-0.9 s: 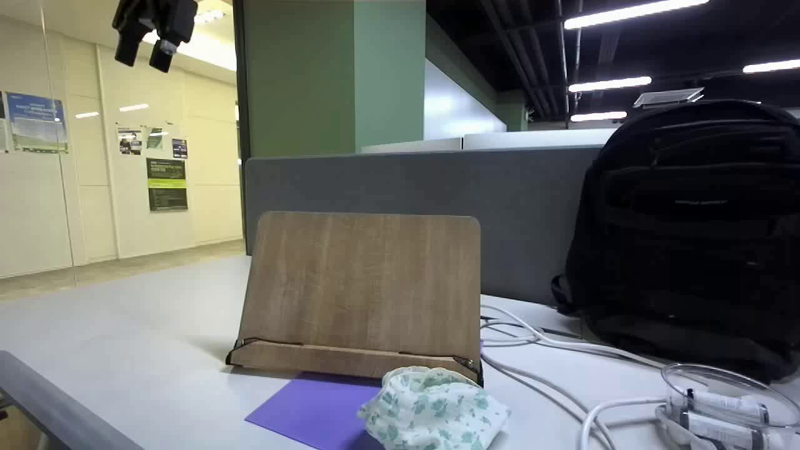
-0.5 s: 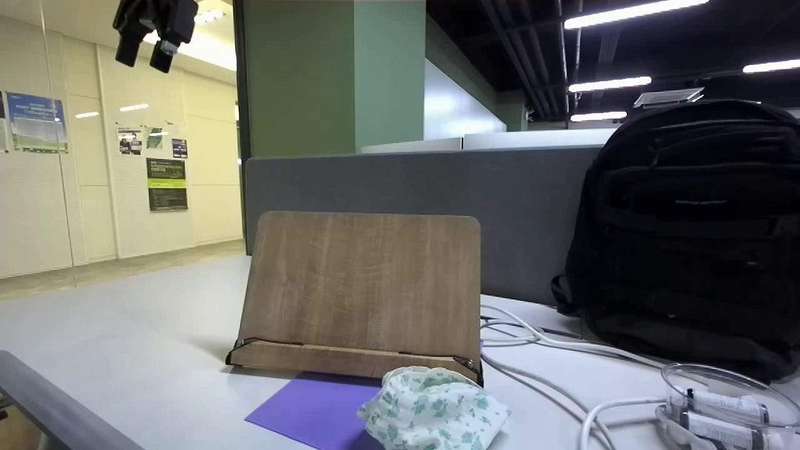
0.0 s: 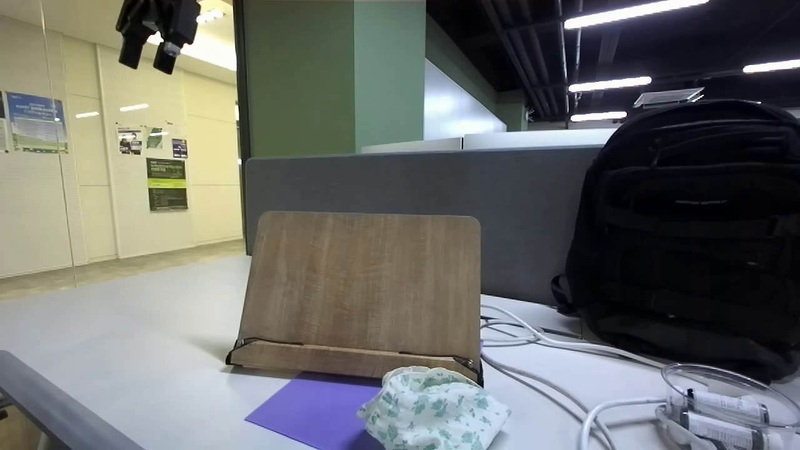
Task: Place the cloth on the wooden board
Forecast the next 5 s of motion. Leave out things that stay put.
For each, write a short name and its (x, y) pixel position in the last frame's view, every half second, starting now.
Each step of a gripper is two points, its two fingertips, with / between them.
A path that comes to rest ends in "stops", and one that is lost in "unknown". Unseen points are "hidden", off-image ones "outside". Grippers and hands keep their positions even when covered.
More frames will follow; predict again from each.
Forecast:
gripper: (163, 73)/(130, 67) (232, 107)/(205, 109) (249, 130)/(228, 134) (288, 165)/(267, 166) (343, 250)/(315, 236) (359, 304)/(328, 281) (373, 311)/(336, 290) (399, 348)/(350, 326) (429, 378)/(372, 358) (428, 400)/(390, 387) (407, 400)/(401, 398)

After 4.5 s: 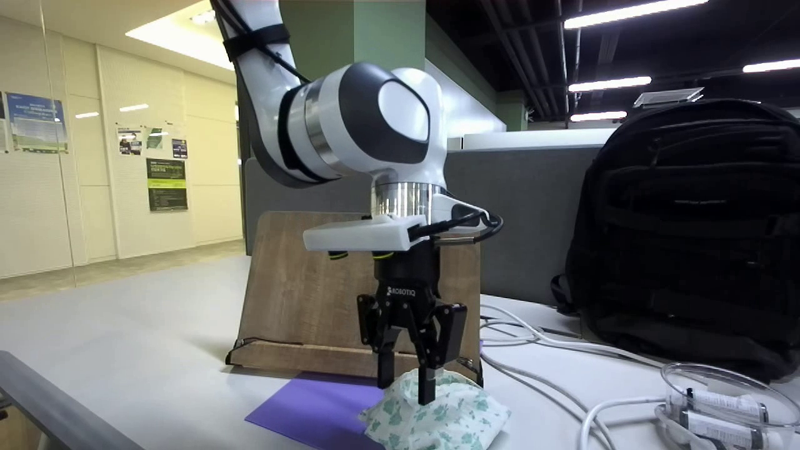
white cloth with green leaf pattern: (435, 414) (422, 406) (410, 398) (398, 374) (390, 288) (389, 232) (406, 238) (404, 249) (408, 250) (418, 244) (418, 246)
gripper: (429, 400)/(389, 386) (408, 400)/(401, 398) (372, 395)/(371, 394) (353, 296)/(352, 296) (365, 195)/(365, 195) (393, 145)/(392, 145) (417, 159)/(417, 159) (428, 187)/(428, 187) (427, 191)/(427, 191) (431, 187)/(431, 187) (423, 204)/(424, 198)

